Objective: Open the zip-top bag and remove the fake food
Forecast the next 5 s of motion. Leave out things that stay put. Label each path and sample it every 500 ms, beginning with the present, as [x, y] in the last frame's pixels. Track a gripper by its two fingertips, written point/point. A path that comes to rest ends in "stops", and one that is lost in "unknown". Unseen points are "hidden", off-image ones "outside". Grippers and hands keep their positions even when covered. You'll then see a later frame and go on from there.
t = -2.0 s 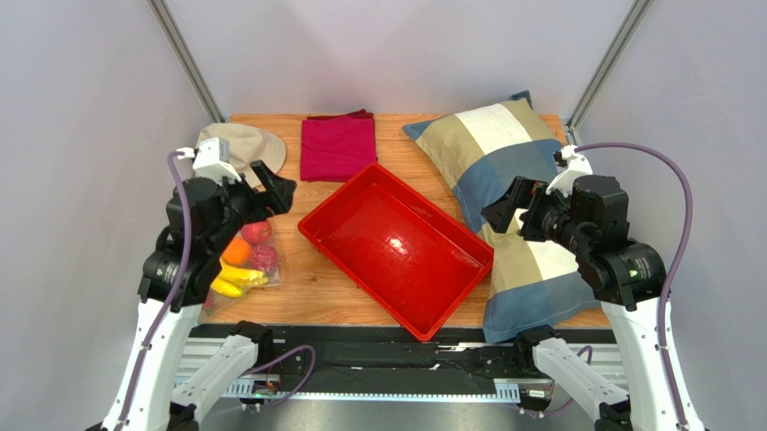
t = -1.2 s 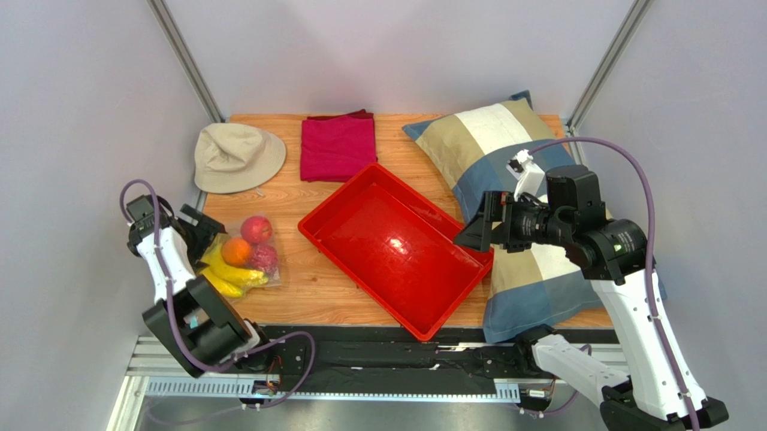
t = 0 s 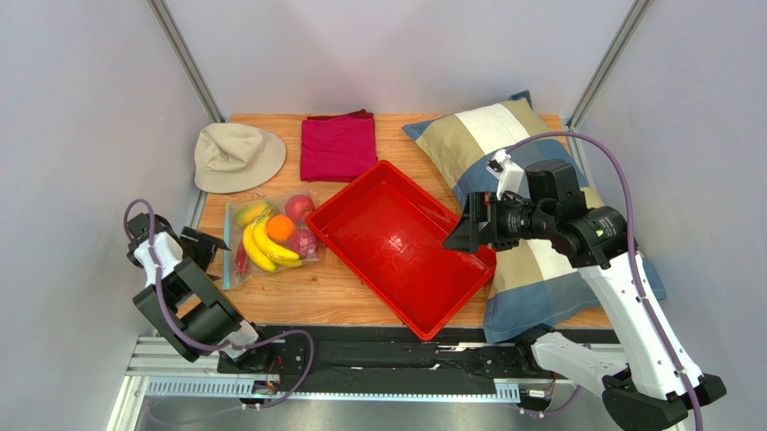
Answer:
clear zip-top bag: [271, 237] [271, 237] [271, 237] [265, 227] [273, 224] [280, 223] [283, 220] [282, 224] [280, 232] stops
yellow banana bunch: [266, 245] [266, 245] [266, 245] [260, 240] [275, 236] [286, 238] [286, 238] [285, 242] [287, 246] [285, 251] [283, 254]
red chili pepper: [241, 255] [241, 255] [241, 255] [234, 237] [255, 228] hidden hidden [259, 227] [256, 238] stops
dark red apple: [303, 242] [303, 242] [303, 242] [299, 245] [311, 243] [315, 250] [310, 249] [313, 253] [318, 258] [317, 263] [308, 263]
yellow-green mango: [251, 214] [251, 214] [251, 214] [243, 200] [248, 198] [254, 189] [269, 182] [258, 187] [250, 205] [248, 208] [256, 203]
robot's left gripper: [217, 276]/[227, 251] [226, 284]/[234, 258] [228, 265]/[228, 265] [224, 237]/[224, 237] [249, 230]/[249, 230] [260, 221]/[260, 221] [266, 212]/[266, 212] [258, 214]/[264, 207] [223, 221]/[235, 205] [225, 219]/[234, 206] [239, 192]/[239, 192]
robot's right gripper: [444, 245]/[472, 241] [441, 244]/[470, 241] [431, 242]/[459, 240] [351, 245]/[381, 231] [296, 250]/[319, 226] [264, 262]/[283, 232] [271, 235]/[272, 232] [270, 239]/[271, 239] [275, 254]/[275, 253] [271, 259]/[271, 258] [271, 266]/[282, 245]

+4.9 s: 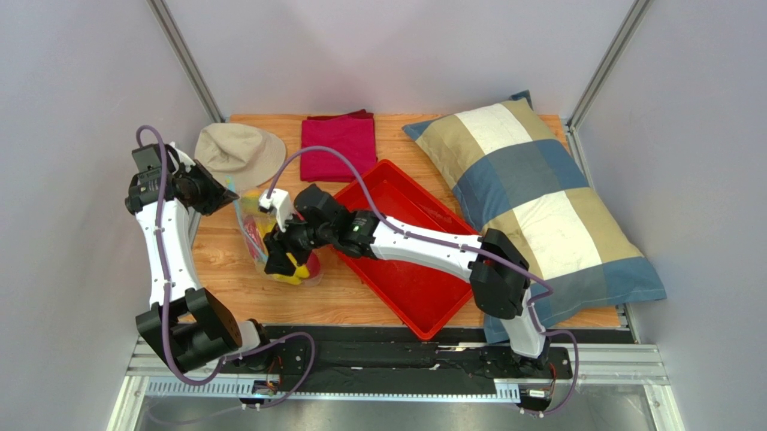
clear zip-top bag: [277, 236] [280, 225] [286, 221] [291, 225] [297, 232] [295, 239] [294, 242] [294, 241] [290, 241] [290, 238] [292, 234]
yellow banana bunch: [283, 255] [284, 243] [286, 236] [292, 239] [302, 242] [300, 248] [298, 250] [297, 250] [294, 252] [293, 251] [298, 245]
red chili pepper: [254, 238] [267, 234] [274, 231] [281, 236] [291, 246] [288, 254] [286, 256] [284, 256] [280, 256] [277, 255] [287, 252]
orange fruit: hidden [290, 227] hidden hidden [308, 229] [305, 233] [304, 235] [304, 235] [301, 236] [300, 234] hidden
red apple: hidden [295, 210] [302, 204] [307, 209] [311, 213] [309, 219] stops
dark red apple: [309, 266] [299, 247] [299, 238] [305, 239] [312, 240] [311, 244] [310, 245] [310, 245] [307, 248] [307, 246] [308, 239]
yellow-green mango: [254, 205] [273, 192] [287, 186] [296, 193] [298, 200] [295, 207] [294, 210] [293, 210] [290, 213] [292, 212] [294, 208]
robot's left gripper: [236, 195]/[236, 195] [261, 184]/[261, 184] [275, 181]/[275, 181] [285, 188]/[285, 188] [285, 193]/[289, 193] [273, 180]/[280, 177] [279, 182]/[282, 181] [282, 184]/[282, 184] [278, 188]/[278, 188] stops
robot's right gripper: [267, 268]/[277, 251] [308, 188]/[319, 166] [302, 193]/[304, 169] [299, 179]/[297, 154] [288, 179]/[288, 179] [284, 191]/[284, 191] [284, 192]/[284, 192] [283, 190]/[283, 190] [279, 189]/[279, 188] [276, 186]/[276, 186] [277, 179]/[277, 179]

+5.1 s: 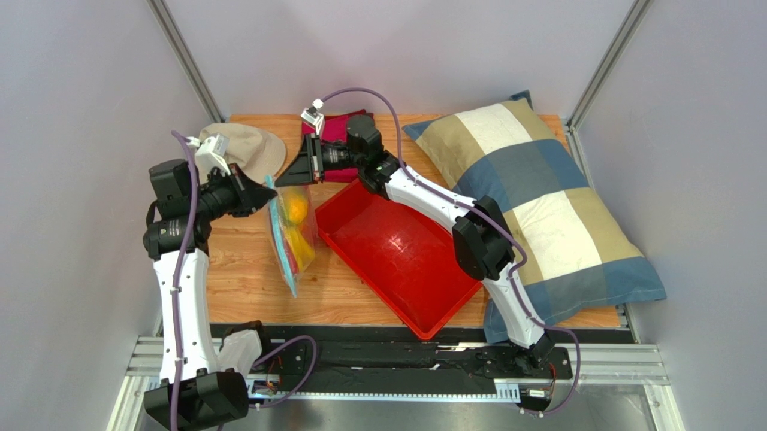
clear zip-top bag: [292, 233] [290, 214] [289, 210] [289, 213] [289, 217] [288, 219] [289, 219] [290, 220] stops
red chili pepper: [289, 251] [289, 237] [292, 225] [294, 225] [290, 220] stops
yellow-green mango: [295, 207] [294, 192] [291, 189] [288, 193] [288, 195] [285, 196] hidden hidden hidden hidden hidden
robot's left gripper: [276, 193]/[276, 193] [288, 223]/[288, 223] [296, 237]/[296, 237] [301, 245]/[301, 245] [294, 244]/[294, 244] [298, 239]/[298, 239] [301, 238]/[301, 238] [254, 217]/[266, 205] [256, 200]/[259, 197] [253, 191]/[259, 184] [256, 185]/[259, 181]
robot's right gripper: [277, 179]/[277, 179] [278, 159]/[278, 159] [274, 152]/[274, 152] [268, 158]/[270, 158] [301, 170]/[325, 171] [278, 191]/[295, 185] [279, 208]/[282, 207] [283, 209]/[283, 209] stops

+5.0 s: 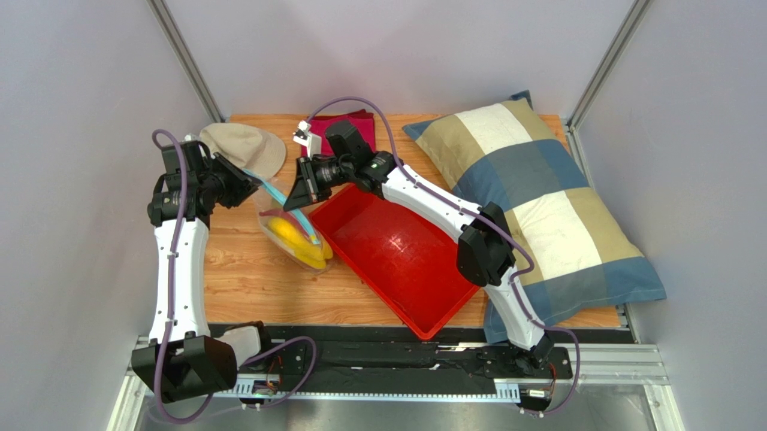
clear zip-top bag: [292, 225] [292, 225] [294, 227] [295, 229] [298, 233] [298, 236] [295, 240] [281, 245] [295, 247] [300, 251] [296, 254]
yellow banana bunch: [298, 241] [298, 242] [300, 245] [301, 249] [303, 253] [303, 256] [303, 261] [284, 271] [293, 266] stops
red chili pepper: [288, 220] [288, 220] [291, 223] [298, 233] [305, 237] [300, 240] [296, 249] [288, 250] [305, 247] stops
yellow-green mango: hidden hidden hidden hidden hidden [288, 215] [282, 222] [276, 225] [295, 223] [302, 223] hidden
robot's left gripper: [256, 185]/[259, 181] [257, 187]/[261, 183] [263, 182]/[267, 177] [269, 185]/[269, 185] [275, 191]/[275, 191] [268, 207]/[275, 201] [279, 231]/[279, 231] [261, 225]/[261, 225] [280, 215]/[280, 215] stops
robot's right gripper: [285, 208]/[285, 208] [285, 208]/[285, 208] [285, 209]/[285, 209] [283, 210]/[296, 209] [294, 218]/[305, 214] [294, 216]/[294, 216] [288, 216]/[289, 216] [298, 221]/[301, 220] [316, 213]/[331, 205] [312, 251]/[323, 245] [299, 254]/[313, 249]

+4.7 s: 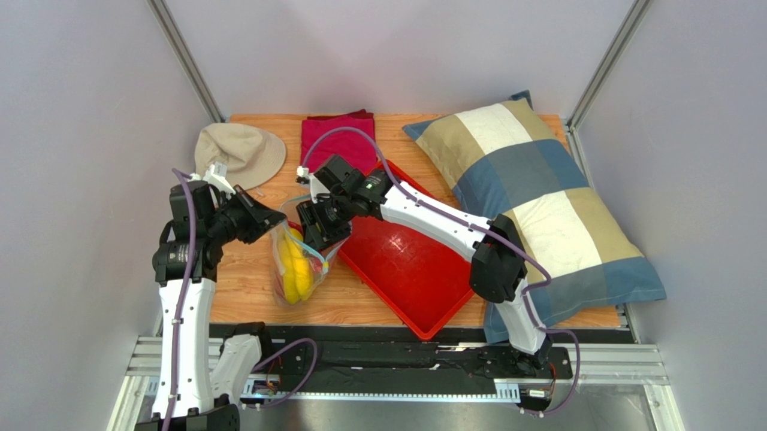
clear zip-top bag: [301, 253] [291, 255] [289, 255] [290, 253] [291, 253] [294, 253] [293, 255] [291, 257] [288, 260] [288, 263] [288, 268]
red chili pepper: [308, 244] [302, 238] [305, 237] [308, 233] [312, 234] [316, 237] [317, 237] [313, 235] [309, 231] [310, 233] [316, 224]
orange fruit: [277, 263] [265, 257] [262, 256] [263, 257] [266, 258] [268, 259] [268, 259] [266, 261] [263, 266] stops
dark red apple: [283, 286] [265, 280] [261, 280] [266, 279] [269, 279] [268, 279] [267, 280] [267, 284] [268, 290] [267, 294] [263, 296]
yellow-green mango: hidden hidden [295, 229] [294, 224] [293, 225] [299, 231] [300, 233] [297, 234] [293, 237] [294, 243] [296, 250]
robot's left gripper: [285, 215]/[285, 215] [285, 218]/[285, 218] [288, 221]/[288, 221] [288, 224]/[288, 224] [287, 232]/[287, 232] [281, 233]/[281, 233] [284, 233]/[284, 233] [284, 233]/[284, 233] [284, 234]/[284, 234] [283, 238]/[283, 238] [274, 240]/[274, 240]
robot's right gripper: [305, 255]/[320, 249] [299, 256]/[314, 251] [304, 259]/[318, 254] [303, 245]/[320, 238] [308, 228]/[308, 228] [312, 205]/[313, 204] [312, 230]/[325, 225] [310, 224]/[324, 220] [304, 218]/[314, 215] [304, 213]/[305, 213] [312, 184]/[313, 183]

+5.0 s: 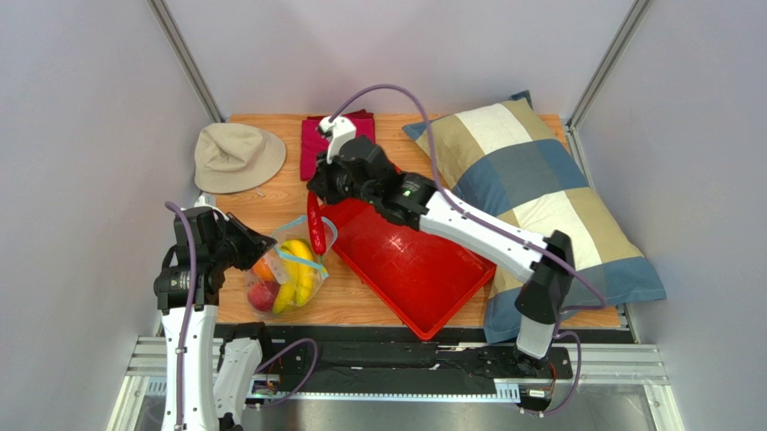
clear zip-top bag: [288, 268] [289, 271] [289, 273] [288, 276] [286, 281] [283, 286] [284, 281] [286, 277] [287, 276] stops
yellow banana bunch: [295, 275] [293, 278] [292, 281] [290, 284] [290, 291] [290, 296] [293, 283] [302, 249] [361, 211] [407, 216] [407, 245]
red chili pepper: [316, 224] [389, 244] [416, 260] [424, 267] [433, 266] [435, 263] [435, 263] [435, 263] [435, 263] [440, 266] [446, 271]
orange fruit: [265, 269] [265, 272] [265, 274] [264, 276] [263, 281] [261, 286] [263, 288] [267, 291] [268, 291] stops
dark red apple: [262, 296] [262, 297] [261, 298] [260, 299] [260, 307] [259, 313] [271, 316] [281, 319] stops
yellow-green mango: [296, 250] [298, 254] [299, 256] [298, 259] hidden hidden hidden [296, 272] stops
robot's left gripper: [274, 240]/[274, 240] [276, 241]/[276, 241] [282, 243]/[282, 243] [282, 239]/[282, 239] [284, 244]/[284, 244] [285, 248]/[285, 248] [262, 243]/[262, 243] [254, 249]/[254, 249] [256, 253]/[256, 253] [262, 247]/[262, 247] [272, 248]/[272, 248]
robot's right gripper: [312, 183]/[313, 183] [404, 191]/[405, 190] [377, 216]/[401, 207] [300, 270]/[318, 260] [287, 265]/[305, 259] [289, 271]/[295, 269] [294, 267]/[299, 262] [300, 240]/[306, 234] [375, 162]/[383, 160] [411, 213]/[420, 214] [358, 206]/[382, 197]

